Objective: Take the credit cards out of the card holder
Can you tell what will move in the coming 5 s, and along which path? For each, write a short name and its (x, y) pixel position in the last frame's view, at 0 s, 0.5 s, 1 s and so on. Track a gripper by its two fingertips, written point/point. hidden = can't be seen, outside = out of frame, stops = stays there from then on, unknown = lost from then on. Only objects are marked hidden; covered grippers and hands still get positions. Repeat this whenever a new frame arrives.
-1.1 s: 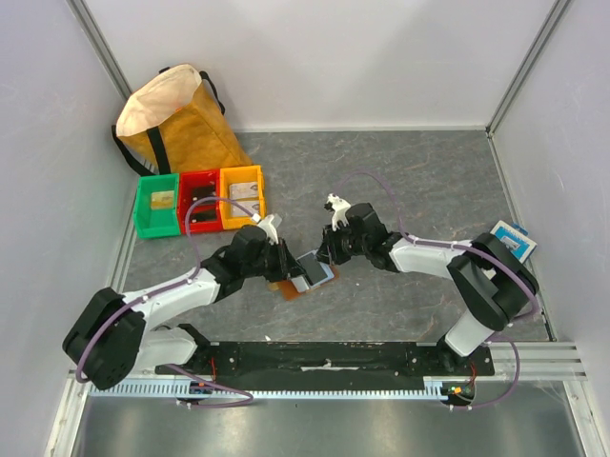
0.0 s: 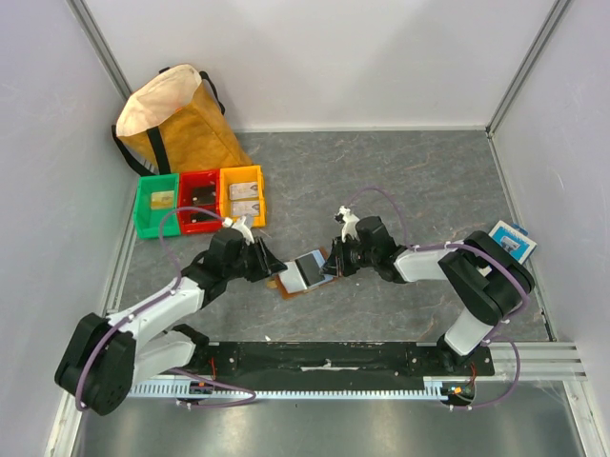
black credit card: (311, 268) (311, 268) (311, 268) (311, 268) (305, 267) (297, 266) (289, 264) (296, 255) (305, 247) (308, 243) (299, 251)
robot's left gripper: (280, 269)/(285, 267) (292, 265)/(299, 262) (297, 270)/(302, 267) (302, 270)/(303, 269) (299, 272)/(299, 272) (285, 276)/(285, 276) (281, 267)/(281, 267) (295, 259)/(295, 259) (298, 255)/(298, 256) (270, 242)/(286, 239) (284, 249)/(295, 238)
robot's right gripper: (321, 271)/(322, 271) (321, 272)/(322, 271) (321, 271)/(322, 271) (322, 271)/(323, 271) (323, 270)/(323, 270) (323, 270)/(323, 270) (317, 264)/(325, 259) (309, 276)/(312, 261) (309, 271)/(309, 271) (319, 255)/(319, 255) (317, 261)/(317, 261)

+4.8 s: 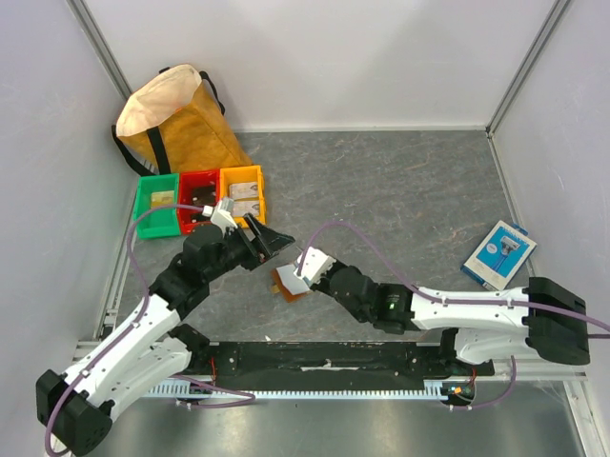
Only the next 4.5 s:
black credit card: (298, 248) (302, 258) (300, 259) (286, 251) (243, 228) (225, 213) (208, 199) (203, 195) stops
robot's left gripper: (279, 249)/(292, 238) (289, 255)/(296, 247) (296, 254)/(296, 254) (279, 247)/(279, 247) (234, 222)/(234, 222) (199, 194)/(199, 194) (206, 205)/(206, 205) (182, 205)/(194, 201) (179, 195)/(208, 193) (157, 227)/(191, 224)
robot's right gripper: (319, 259)/(319, 259) (315, 260)/(315, 260) (317, 261)/(317, 260) (313, 260)/(337, 236) (330, 257)/(358, 240) (333, 252)/(363, 238) (332, 252)/(362, 238) (335, 251)/(365, 238) (372, 228)/(408, 226) (421, 226)/(457, 230)

